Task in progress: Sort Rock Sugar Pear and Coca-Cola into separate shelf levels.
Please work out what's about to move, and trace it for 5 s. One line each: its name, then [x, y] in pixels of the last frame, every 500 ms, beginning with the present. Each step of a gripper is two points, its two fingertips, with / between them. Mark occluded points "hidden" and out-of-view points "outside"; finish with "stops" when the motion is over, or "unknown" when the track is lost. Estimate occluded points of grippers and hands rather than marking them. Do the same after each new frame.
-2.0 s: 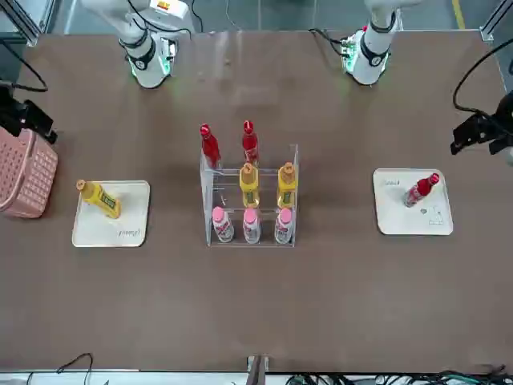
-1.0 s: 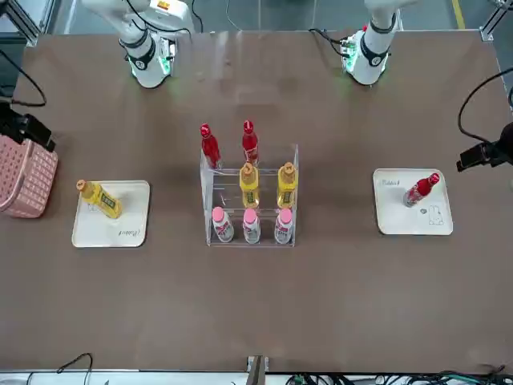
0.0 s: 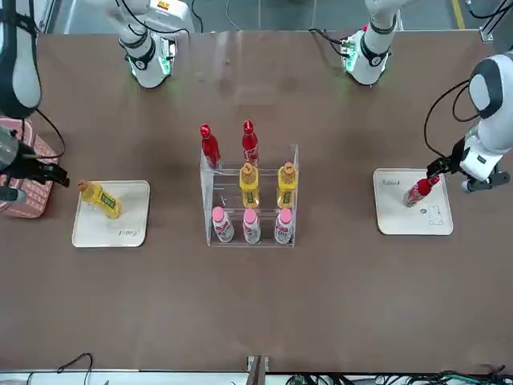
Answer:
yellow pear drink bottle: [100, 200] [100, 200] [100, 200] [100, 200] [100, 200] [100, 200] [100, 200] [100, 199] [99, 194] [105, 180] [158, 178]
red Coca-Cola bottle: [420, 191] [420, 191] [420, 191] [421, 191] [422, 192] [418, 176] [378, 154] [341, 135] [312, 121] [291, 134] [288, 146]
left gripper: [69, 180]/[67, 186] [79, 183]/[76, 190] [87, 185]/[84, 192] [90, 185]/[87, 191] [92, 185]/[89, 191] [94, 184]/[90, 191] [92, 184]/[89, 191] [91, 184]/[88, 191] [88, 178]/[84, 185] [92, 159]/[88, 166] [150, 154]/[144, 160]
right gripper: [427, 171]/[430, 178] [426, 175]/[429, 183] [425, 178]/[429, 185] [426, 179]/[431, 186] [428, 180]/[433, 187] [424, 162]/[429, 169] [380, 137]/[388, 142] [340, 116]/[349, 119] [311, 104]/[320, 106] [288, 118]/[297, 121] [284, 131]/[293, 134]

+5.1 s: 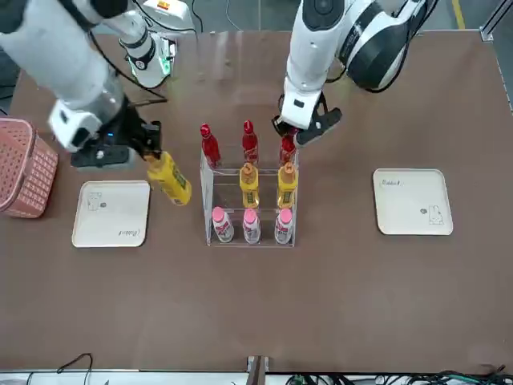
yellow pear drink bottle: [168, 177] [199, 175] [208, 181] [216, 187] stops
left gripper: [161, 152]/[155, 159] [196, 153]/[188, 159] [208, 161]/[200, 165] [216, 172]/[208, 174] [216, 172]/[208, 175] [217, 174]/[205, 178] [181, 182]/[176, 188] [113, 182]/[110, 190] [76, 157]/[73, 165] [56, 143]/[52, 150] [59, 145]/[55, 152]
right gripper: [283, 134]/[293, 136] [280, 134]/[289, 136] [280, 140]/[289, 142] [281, 147]/[292, 150] [286, 148]/[291, 154] [342, 170]/[346, 177] [383, 175]/[388, 184] [408, 166]/[411, 174] [426, 147]/[429, 155] [436, 135]/[439, 143] [434, 134]/[436, 143]

